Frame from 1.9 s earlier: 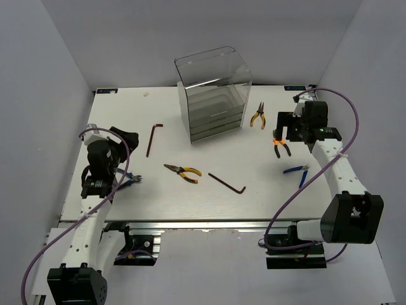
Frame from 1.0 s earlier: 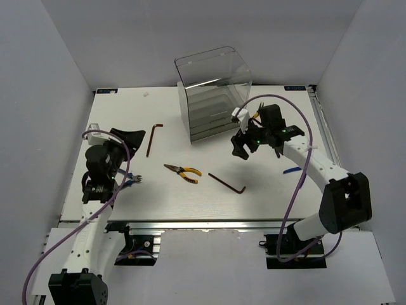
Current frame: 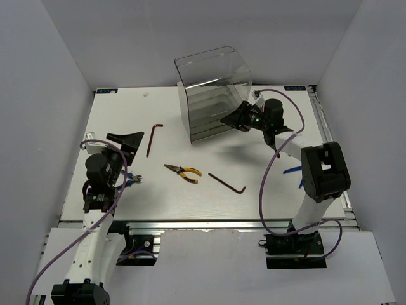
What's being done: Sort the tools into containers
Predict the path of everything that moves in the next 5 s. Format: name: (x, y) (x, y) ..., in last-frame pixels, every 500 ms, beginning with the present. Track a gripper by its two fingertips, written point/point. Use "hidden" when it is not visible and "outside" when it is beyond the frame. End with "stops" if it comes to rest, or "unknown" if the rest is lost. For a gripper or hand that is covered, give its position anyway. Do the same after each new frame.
clear hinged organizer lid: (214, 80) (214, 80) (214, 79) (214, 79) (214, 79) (215, 79) (216, 79) (216, 78) (216, 77) (218, 73) (219, 66)
robot's left gripper: (137, 144)/(142, 132) (136, 144)/(141, 132) (136, 144)/(141, 132) (136, 144)/(141, 132) (146, 144)/(150, 133) (171, 134)/(176, 127) (184, 115)/(190, 109) (194, 113)/(199, 109) (199, 111)/(200, 110) (201, 103)/(202, 103) (201, 93)/(201, 92)
robot's right gripper: (221, 120)/(226, 123) (223, 115)/(227, 120) (223, 109)/(226, 114) (223, 110)/(224, 110) (228, 110)/(228, 110) (232, 107)/(232, 107) (233, 107)/(233, 107) (231, 107)/(231, 107) (230, 104)/(232, 108) (230, 112)/(237, 112) (242, 140)/(251, 130)

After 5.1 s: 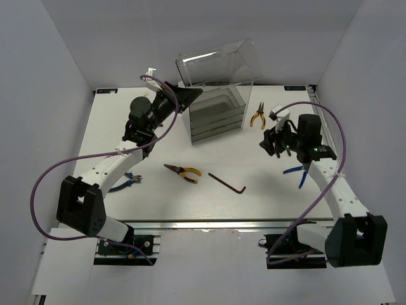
orange and black pliers: (280, 144) (280, 144) (280, 144) (280, 145) (270, 135) (236, 121) (216, 104) (212, 96) (218, 103) stops
robot's right gripper: (260, 144)/(269, 136) (282, 144)/(292, 141) (283, 147)/(291, 144) (286, 147)/(288, 146) (286, 134)/(287, 133) (239, 121)/(240, 120) (224, 96)/(224, 95) (218, 93)/(219, 92) (218, 99)/(220, 89) (229, 114)/(233, 103) (260, 131)/(265, 129)

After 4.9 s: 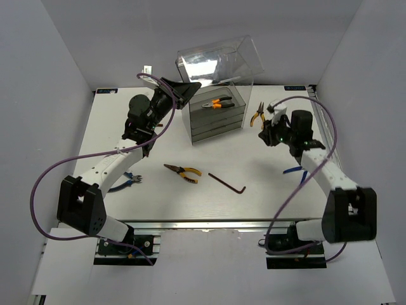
yellow needle-nose pliers: (259, 117) (259, 117) (259, 116) (269, 121) (263, 126) (230, 129) (218, 106) (213, 97) (213, 102) (212, 105) (212, 107)
robot's right gripper: (258, 134)/(262, 132) (261, 123)/(270, 123) (264, 124)/(270, 125) (271, 125)/(272, 125) (279, 128)/(281, 127) (243, 123)/(244, 121) (229, 93)/(230, 91) (224, 93)/(224, 92) (223, 97)/(224, 86) (226, 117)/(229, 101) (205, 174)/(205, 166)

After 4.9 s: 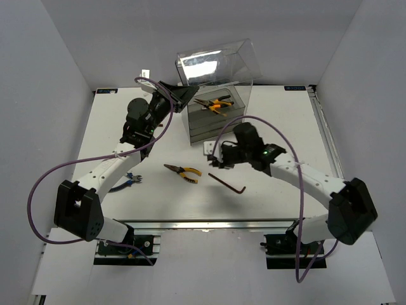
large yellow and black pliers: (184, 172) (184, 172) (184, 172) (184, 174) (206, 147) (220, 113) (215, 97) (211, 103) (209, 114) stops
robot's right gripper: (209, 164)/(209, 158) (198, 177)/(200, 165) (195, 176)/(197, 168) (196, 172)/(196, 172) (212, 140)/(213, 139) (239, 111)/(240, 110) (228, 94)/(229, 93) (222, 100)/(222, 99) (221, 107)/(227, 92) (225, 122)/(225, 122) (228, 106)/(228, 106)

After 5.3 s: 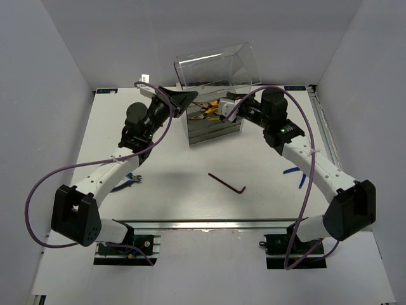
clear hinged organizer lid: (218, 69) (216, 74) (215, 81) stops
clear organizer drawer: (212, 118) (212, 118) (212, 118) (212, 118) (212, 118) (212, 118) (212, 118) (212, 117) (211, 117) (212, 119) (216, 129)
robot's left gripper: (196, 92)/(196, 92) (189, 98)/(193, 92) (160, 125)/(168, 117) (158, 137)/(167, 129) (161, 139)/(169, 130) stops
robot's right gripper: (227, 94)/(227, 94) (228, 90)/(228, 89) (228, 114)/(228, 112) (225, 140)/(229, 131) (224, 132)/(233, 132) (224, 124)/(227, 128) (223, 127)/(225, 130) (223, 120)/(224, 124) (220, 121)/(221, 122) (221, 124)/(221, 124) (227, 140)/(227, 140)

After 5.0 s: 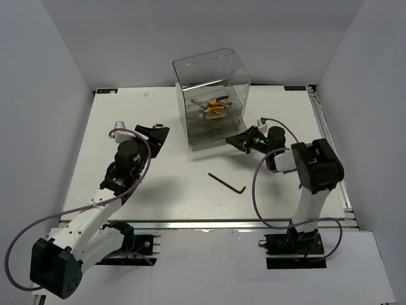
dark red hex key: (228, 184) (228, 184) (228, 184) (228, 184) (228, 184) (228, 184) (227, 184) (227, 182) (222, 160) (218, 142) (219, 139)
robot's left gripper: (162, 137)/(168, 128) (160, 143)/(168, 134) (150, 147)/(160, 138) (146, 153)/(157, 146) (144, 152)/(156, 145) (141, 158)/(153, 150) (140, 159)/(151, 151) (140, 158)/(151, 150) (139, 158)/(151, 150) (139, 159)/(151, 151) (140, 155)/(152, 148)
robot's right gripper: (227, 139)/(227, 139) (230, 144)/(231, 147) (232, 148)/(236, 150) (236, 166)/(240, 157) (224, 183)/(229, 174) (220, 185)/(225, 178) (222, 183)/(223, 182) (224, 184)/(224, 184) (216, 156)/(216, 156) (214, 134)/(214, 134) (219, 136)/(218, 127)

